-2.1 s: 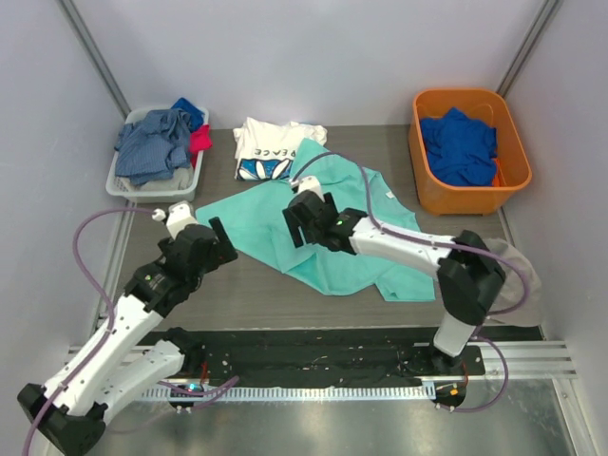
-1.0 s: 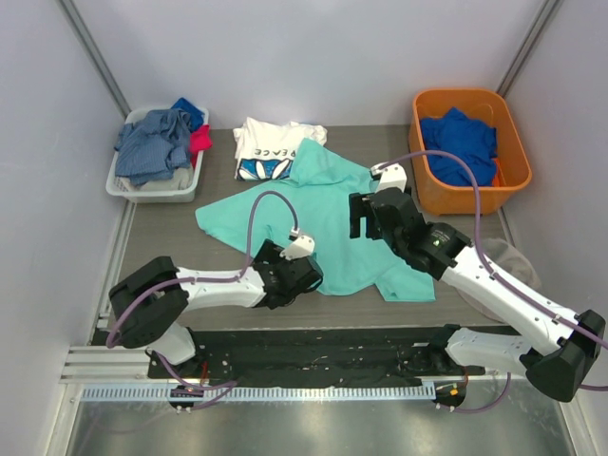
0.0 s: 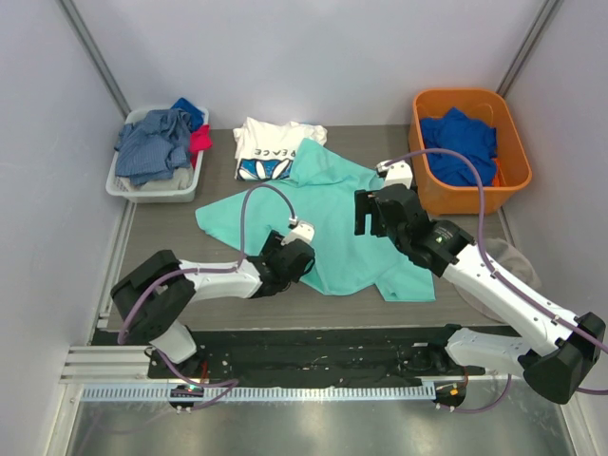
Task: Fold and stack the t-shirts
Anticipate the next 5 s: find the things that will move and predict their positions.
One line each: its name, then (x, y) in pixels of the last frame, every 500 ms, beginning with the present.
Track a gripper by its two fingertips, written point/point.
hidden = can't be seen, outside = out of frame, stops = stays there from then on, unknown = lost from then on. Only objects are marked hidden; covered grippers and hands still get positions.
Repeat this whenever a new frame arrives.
teal t-shirt: (328, 226) (328, 226) (328, 226) (321, 220) (309, 215) (311, 216) (311, 216) (311, 216) (310, 216) (307, 216) (300, 223)
robot's left gripper: (271, 253)/(293, 263) (281, 258)/(293, 265) (283, 264)/(284, 264) (236, 221)/(236, 221) (220, 223)/(220, 223) (224, 225)/(224, 225) (224, 225)/(224, 225) (224, 226)/(224, 226) (223, 228)/(224, 228) (215, 241)/(216, 241) (206, 264)/(206, 264)
robot's right gripper: (358, 216)/(391, 212) (359, 215)/(392, 212) (360, 215)/(393, 212) (363, 231)/(395, 228) (364, 275)/(392, 275) (356, 296)/(376, 296) (350, 288)/(366, 289) (353, 285)/(354, 285) (367, 287)/(367, 287) (389, 265)/(389, 265) (402, 263)/(402, 263)

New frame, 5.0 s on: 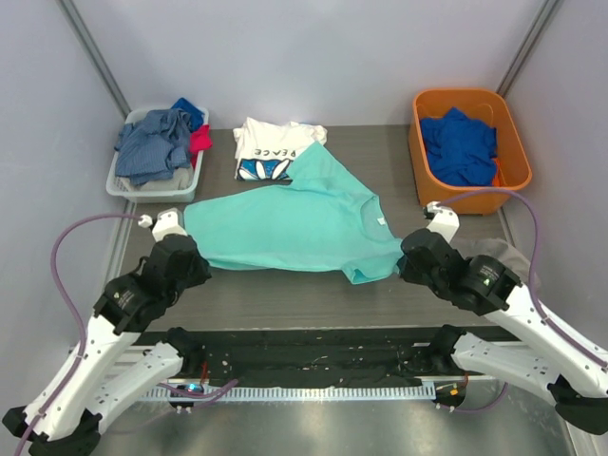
teal t-shirt: (300, 222) (295, 230) (290, 237) (290, 241) (289, 242) (288, 243) (288, 243) (289, 242) (288, 244) (287, 248) (287, 250)
robot's left gripper: (206, 262)/(207, 262) (192, 275)/(192, 274) (190, 282)/(190, 282) (194, 271)/(195, 271) (193, 282)/(194, 282) (194, 287)/(195, 287) (197, 286)/(198, 286) (199, 282)/(200, 282) (204, 288)/(204, 288) (208, 291)/(209, 291) (209, 297)/(209, 297)
robot's right gripper: (401, 263)/(401, 263) (405, 265)/(405, 265) (399, 261)/(399, 261) (378, 239)/(378, 239) (372, 227)/(372, 227) (367, 218)/(367, 218) (364, 219)/(364, 219) (373, 228)/(373, 228) (378, 267)/(378, 267) (378, 288)/(378, 288) (382, 300)/(382, 300)

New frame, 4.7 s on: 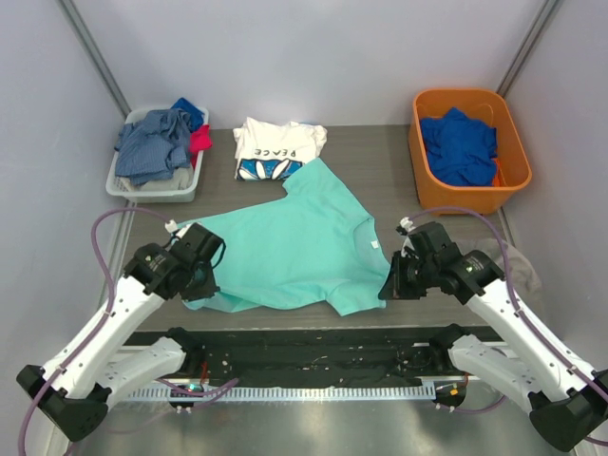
teal t-shirt: (287, 250) (287, 250) (287, 248) (287, 246) (287, 246) (287, 246) (287, 246) (289, 245) (306, 238) (318, 231) (325, 227)
robot's left gripper: (209, 294)/(210, 294) (207, 297)/(208, 296) (205, 302)/(205, 302) (206, 303)/(207, 303) (209, 303)/(209, 303) (211, 303)/(211, 303) (213, 303)/(214, 303) (215, 303)/(215, 303) (236, 276)/(237, 276) (252, 264)/(253, 265) (246, 254)/(247, 254)
robot's right gripper: (382, 296)/(382, 296) (383, 296)/(383, 296) (378, 260)/(378, 260) (371, 251)/(371, 251) (353, 226)/(379, 227) (311, 213)/(333, 210) (283, 208)/(302, 199) (279, 215)/(297, 207) (297, 200)/(316, 196) (312, 194)/(332, 193) (331, 192)/(352, 192)

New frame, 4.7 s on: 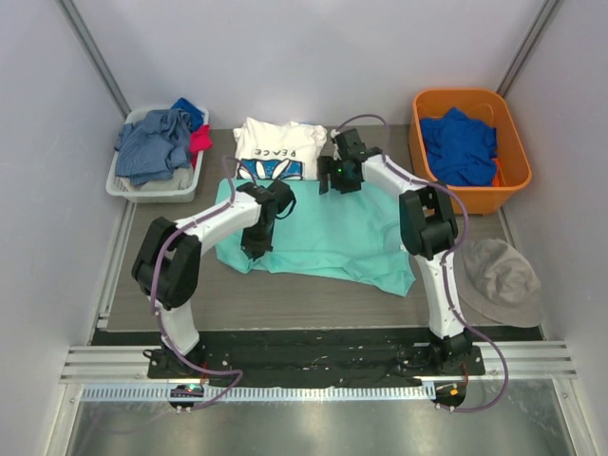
robot's left gripper: (252, 259)/(253, 259) (244, 251)/(245, 251) (241, 251)/(241, 251) (239, 256)/(240, 256) stops
robot's right gripper: (322, 193)/(343, 193) (333, 195)/(354, 196) (374, 220)/(398, 227) (392, 253)/(413, 262) (403, 262)/(422, 272) (403, 266)/(419, 275) (409, 269)/(409, 269) (406, 266)/(415, 271) (408, 265)/(418, 271) (414, 268)/(414, 268) (415, 249)/(415, 249)

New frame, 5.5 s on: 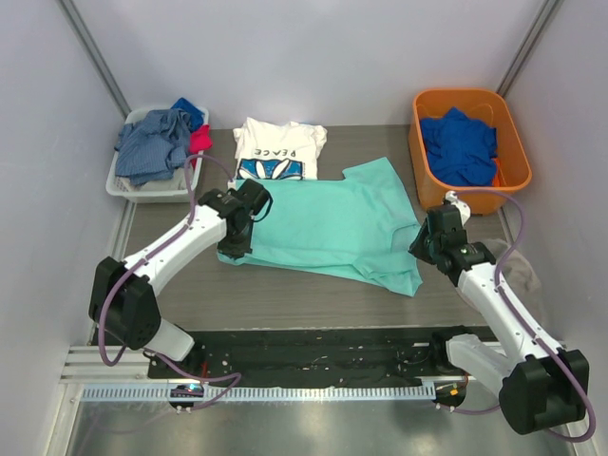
robot's right gripper: (413, 247)/(419, 249) (408, 262)/(420, 269) (406, 264)/(418, 271) (409, 263)/(414, 266) (412, 263)/(412, 263) (416, 250)/(416, 250) (414, 255)/(419, 258) (410, 258)/(423, 264) (413, 262)/(424, 268) (415, 258)/(425, 265) (411, 258)/(420, 265)

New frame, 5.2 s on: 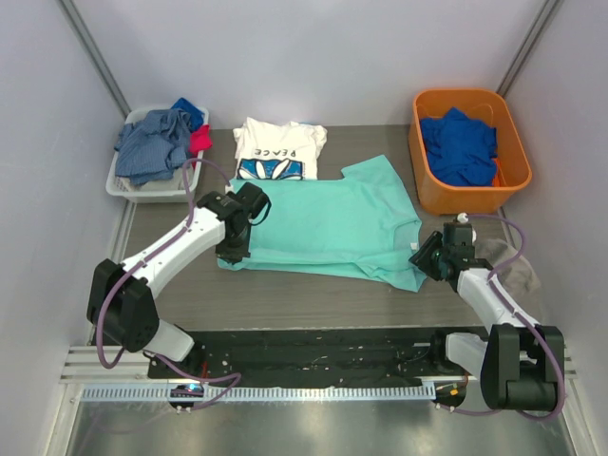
robot's left gripper: (231, 262)/(232, 262) (231, 262)/(232, 262) (231, 262)/(232, 262) (231, 262)/(232, 262) (231, 262)/(232, 262) (225, 264)/(225, 264) (221, 276)/(221, 275) (228, 269)/(228, 269) (231, 267)/(231, 267) stops
robot's right gripper: (411, 259)/(420, 267) (411, 263)/(419, 269) (411, 261)/(417, 267) (413, 262)/(416, 264) (415, 262)/(415, 262) (418, 245)/(418, 245) (415, 244)/(415, 244) (421, 250)/(421, 250) (440, 241)/(440, 241) (437, 244)/(437, 244) (445, 220)/(445, 220)

